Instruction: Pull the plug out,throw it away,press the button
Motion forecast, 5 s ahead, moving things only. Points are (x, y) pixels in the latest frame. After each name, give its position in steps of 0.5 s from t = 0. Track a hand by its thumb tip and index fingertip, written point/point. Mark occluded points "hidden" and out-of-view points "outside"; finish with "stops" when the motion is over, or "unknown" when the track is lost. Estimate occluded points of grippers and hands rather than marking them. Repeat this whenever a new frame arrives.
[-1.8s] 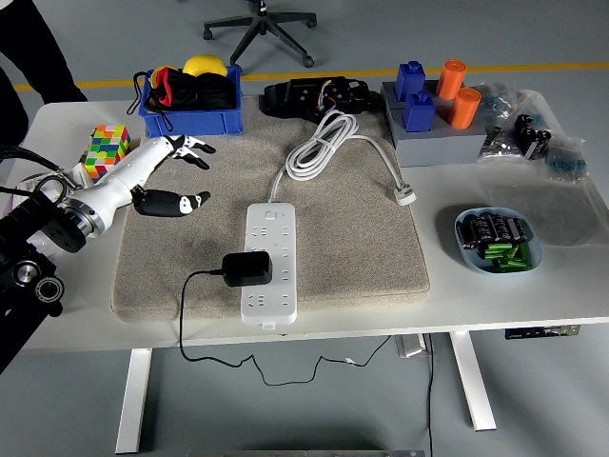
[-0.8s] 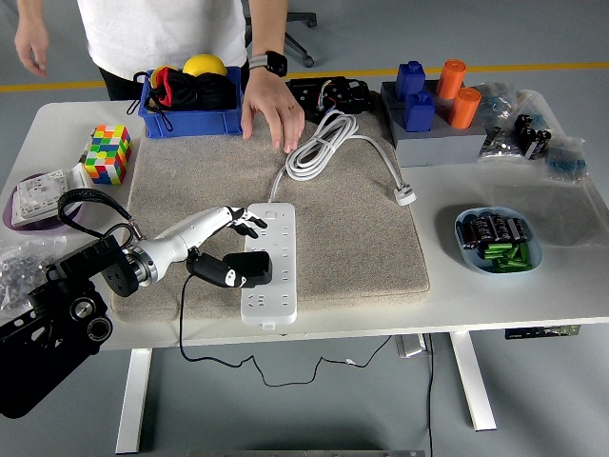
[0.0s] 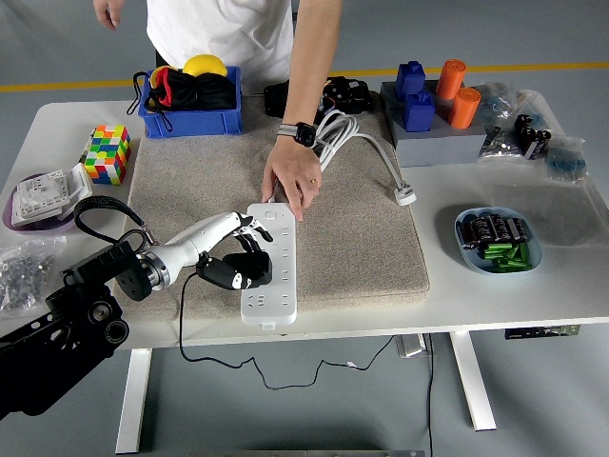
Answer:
black power adapter plug: (246, 268) (249, 263) (248, 241) (228, 228) (206, 220) stops
white and black robot hand: (259, 283)/(272, 240) (263, 275)/(271, 240) (257, 248)/(263, 213) (236, 233)/(240, 201) (213, 223)/(216, 193) (224, 215)/(227, 176) (251, 213)/(258, 181) (267, 212)/(279, 206) (263, 217)/(275, 215) (261, 212)/(274, 210) (260, 204)/(273, 202)
human hand on the left: (116, 23)/(114, 29) (112, 23)/(110, 29) (117, 27)/(114, 34) (119, 32)/(116, 39) (120, 36)/(117, 43) (123, 39)/(120, 46) (125, 41)/(122, 49) (127, 43)/(124, 50) (128, 45)/(126, 53) stops

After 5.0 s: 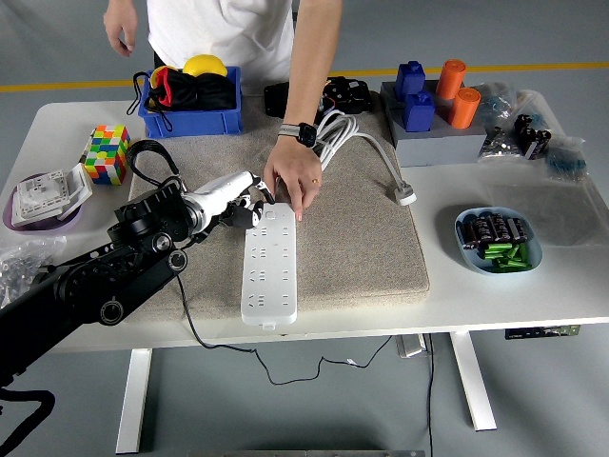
white and black robot hand: (260, 204)/(273, 202) (224, 170)/(238, 163) (174, 159)/(174, 131) (135, 153)/(123, 109) (117, 137)/(99, 89) (116, 134)/(95, 87) (119, 137)/(98, 91) (121, 137)/(100, 92) stops
human hand with wristwatch on the right: (266, 200)/(300, 220) (264, 188)/(301, 206) (107, 90)/(129, 101) outside outside outside outside outside outside outside outside
human hand on the left: (130, 48)/(128, 55) (128, 35)/(124, 40) outside outside outside outside outside outside outside outside outside

